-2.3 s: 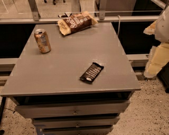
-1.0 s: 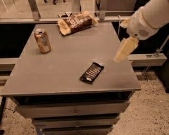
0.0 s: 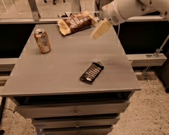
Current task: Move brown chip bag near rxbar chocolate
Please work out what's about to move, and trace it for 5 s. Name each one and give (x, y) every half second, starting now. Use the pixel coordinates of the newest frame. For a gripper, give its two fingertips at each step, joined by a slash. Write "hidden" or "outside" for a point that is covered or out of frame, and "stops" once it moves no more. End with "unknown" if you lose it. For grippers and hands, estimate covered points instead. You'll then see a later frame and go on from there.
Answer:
robot gripper with yellow fingers: (92, 38)/(103, 8) (90, 38)/(103, 10) (86, 37)/(100, 14) (83, 35)/(96, 13) (80, 33)/(92, 11) (79, 33)/(90, 9) (77, 32)/(87, 8) (76, 31)/(85, 11) (76, 27)/(80, 15) (77, 24)/(79, 19) (78, 22)/(79, 20)

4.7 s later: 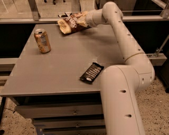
robot gripper with yellow fingers: (77, 22)/(79, 20) (79, 22)/(80, 20) (82, 19)/(83, 17) (85, 20)/(86, 18) (87, 22)/(88, 20) (87, 25)/(91, 19) (84, 30)/(96, 13) (82, 31)/(98, 11) (80, 30)/(95, 12) (81, 27)/(91, 15) (83, 23)/(87, 20)

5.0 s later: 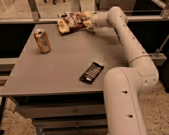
brown chip bag: (76, 22) (75, 22) (76, 22) (77, 25) (78, 29) (79, 33) (82, 36) (84, 38) (87, 40) (90, 42) (93, 45)
robot gripper with yellow fingers: (83, 23)/(87, 20) (84, 21)/(87, 19) (85, 20)/(87, 18) (87, 22)/(89, 20) (89, 25)/(91, 23) (92, 28)/(94, 26) (95, 30)/(97, 27) (97, 31)/(99, 28) (100, 33)/(102, 30) (104, 36)/(106, 32) (108, 40)/(110, 36)

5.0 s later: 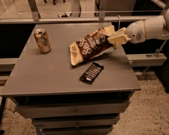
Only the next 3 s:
brown chip bag: (93, 45) (95, 48) (96, 50) stops
robot gripper with yellow fingers: (108, 40)/(110, 36) (110, 44)/(112, 41) (112, 47)/(114, 43) (111, 49)/(113, 43) (110, 53)/(112, 43) (119, 53)/(125, 34) (130, 48)/(142, 22)

